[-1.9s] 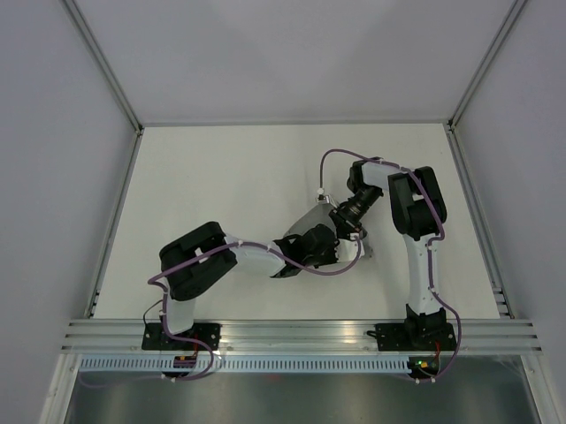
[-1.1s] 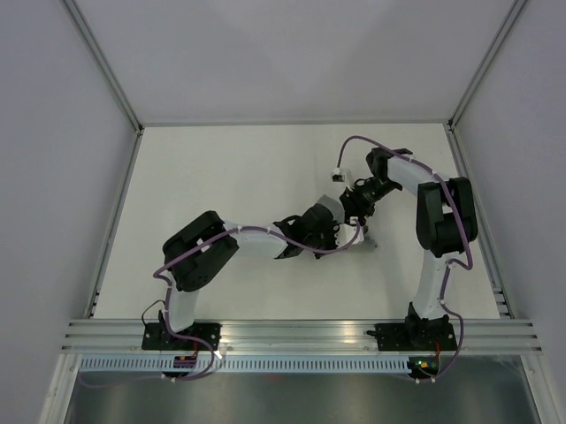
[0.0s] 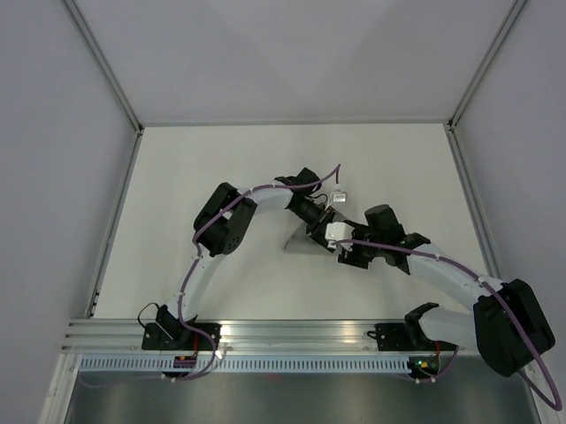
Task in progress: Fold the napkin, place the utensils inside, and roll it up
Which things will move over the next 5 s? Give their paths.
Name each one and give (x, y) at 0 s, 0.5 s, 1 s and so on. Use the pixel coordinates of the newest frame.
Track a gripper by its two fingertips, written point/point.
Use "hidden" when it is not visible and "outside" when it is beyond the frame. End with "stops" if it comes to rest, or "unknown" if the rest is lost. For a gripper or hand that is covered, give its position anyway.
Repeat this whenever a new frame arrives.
robot's left gripper: (333, 250)/(333, 251) (331, 253)/(331, 254) (329, 247)/(330, 250) (317, 227)/(319, 230) (301, 213)/(305, 218) (312, 228)/(318, 237) (328, 241)/(332, 252) (332, 245)/(335, 256) (333, 244)/(335, 254) (335, 247)/(337, 254) (337, 247)/(338, 253)
robot's right gripper: (346, 257)/(349, 236) (340, 255)/(341, 244) (339, 253)/(340, 246) (338, 253)/(339, 246) (339, 250)/(339, 244) (339, 249)/(339, 245) (341, 252)/(341, 249) (341, 252)/(341, 249) (341, 252)/(341, 249) (342, 253)/(343, 248) (344, 237)/(349, 228)

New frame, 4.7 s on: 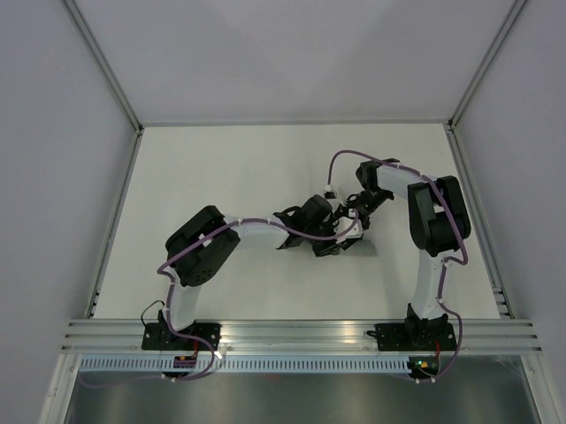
robot's left gripper: (337, 247)/(338, 253) (337, 247)/(338, 252) (336, 246)/(337, 250) (336, 246)/(337, 249) (336, 247)/(337, 250) (335, 245)/(336, 249) (330, 244)/(331, 249) (320, 230)/(323, 236) (300, 200)/(305, 207) (297, 212)/(304, 220) (319, 235)/(324, 245)
robot's right gripper: (343, 248)/(345, 241) (354, 224)/(360, 214) (363, 234)/(371, 217) (346, 254)/(351, 234) (342, 250)/(345, 236) (342, 249)/(343, 242) (341, 250)/(341, 244) (340, 250)/(341, 244) (341, 248)/(341, 242) stops

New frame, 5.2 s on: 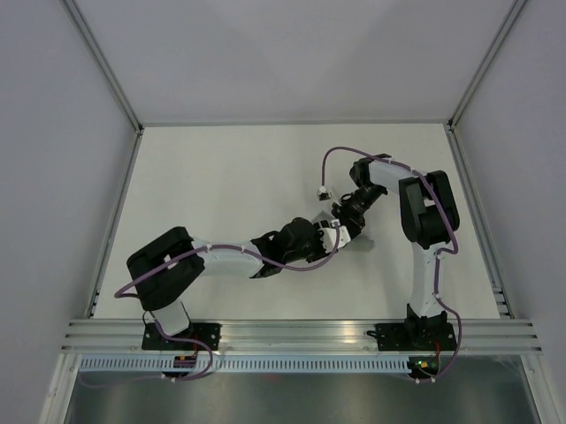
robot's left gripper: (326, 234)/(331, 246) (331, 235)/(334, 247) (333, 238)/(335, 247) (337, 241)/(338, 248) (337, 241)/(338, 248) (335, 240)/(336, 246) (336, 240)/(337, 244) (336, 241)/(337, 245) (336, 242)/(337, 246) (330, 238)/(334, 244) (309, 204)/(315, 212)
robot's right gripper: (341, 245)/(341, 242) (341, 245)/(341, 243) (342, 245)/(342, 243) (343, 246)/(345, 240) (349, 233)/(354, 224) (369, 225)/(378, 213) (354, 253)/(361, 232) (344, 252)/(348, 232) (345, 245)/(346, 238) stops

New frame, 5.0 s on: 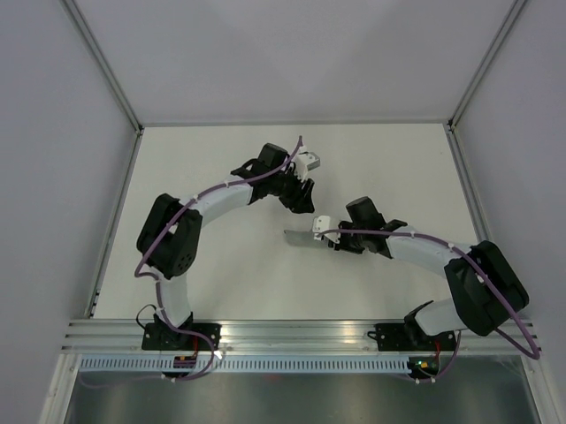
grey cloth napkin: (329, 238) (328, 235) (330, 235) (330, 234) (330, 233) (331, 232) (331, 236) (336, 234) (346, 234) (354, 234) (358, 234)
robot's left gripper: (307, 203)/(314, 211) (282, 205)/(293, 214) (313, 227)/(322, 242) (332, 229)/(337, 245) (331, 229)/(335, 243) (333, 235)/(334, 242) (333, 236)/(334, 242) (338, 232)/(342, 238) (348, 229)/(354, 233) (359, 229)/(366, 231) (360, 229)/(369, 231)
robot's right gripper: (342, 245)/(343, 238) (342, 241)/(343, 235) (344, 241)/(344, 236) (344, 240)/(344, 236) (343, 239)/(343, 236) (343, 240)/(344, 233) (352, 213)/(358, 205) (370, 203)/(381, 198) (371, 213)/(383, 213) (368, 213)/(381, 216) (366, 215)/(380, 217)

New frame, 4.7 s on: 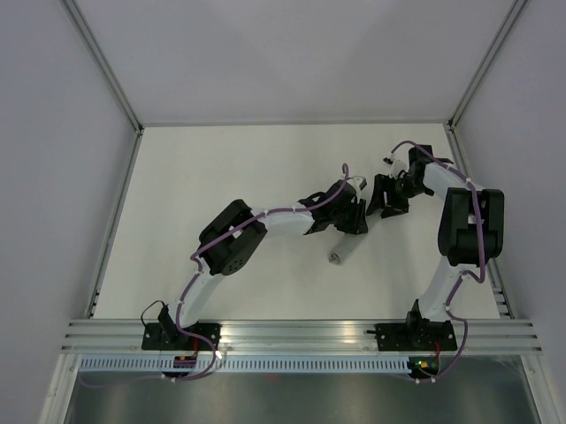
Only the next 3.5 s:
grey cloth napkin: (356, 233) (359, 234) (363, 224) (372, 201) (366, 194) stops
robot's left gripper: (360, 229)/(367, 231) (361, 229)/(370, 231) (356, 224)/(367, 226) (344, 220)/(356, 222) (338, 219)/(349, 222) (336, 218)/(348, 221) (332, 217)/(343, 221) (312, 214)/(323, 219)
robot's right gripper: (367, 213)/(381, 216) (367, 215)/(379, 216) (371, 204)/(380, 204) (372, 184)/(382, 182) (360, 179)/(372, 174) (357, 177)/(372, 171) (353, 169)/(371, 163) (406, 158)/(429, 155)

